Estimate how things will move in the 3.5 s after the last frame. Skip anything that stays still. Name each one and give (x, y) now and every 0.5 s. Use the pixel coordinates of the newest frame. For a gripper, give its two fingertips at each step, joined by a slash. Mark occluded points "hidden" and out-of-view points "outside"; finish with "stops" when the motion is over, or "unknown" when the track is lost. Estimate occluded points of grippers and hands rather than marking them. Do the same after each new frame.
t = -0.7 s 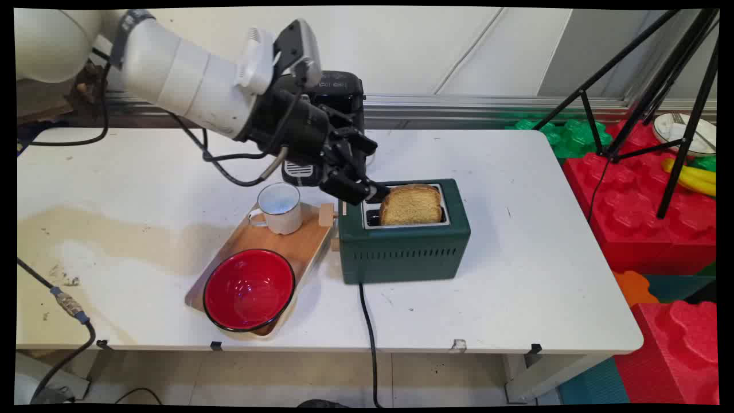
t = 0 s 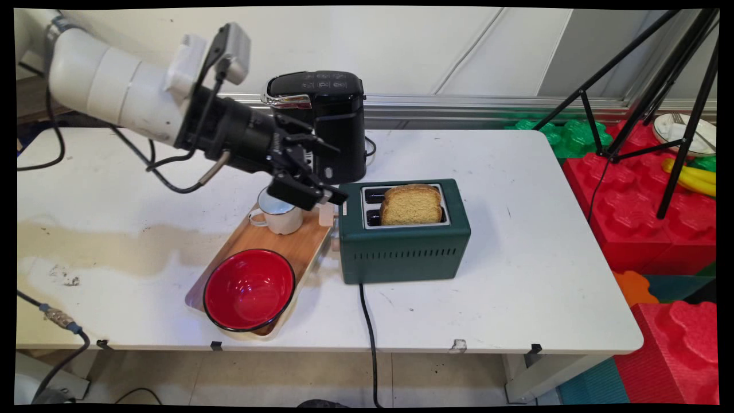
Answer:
black robot gripper: (345, 198)/(338, 150) (336, 198)/(331, 164) (327, 197)/(324, 178) (319, 197)/(318, 191) (323, 201)/(322, 196) (326, 207)/(326, 201) (329, 215)/(330, 209) (332, 223)/(333, 218)

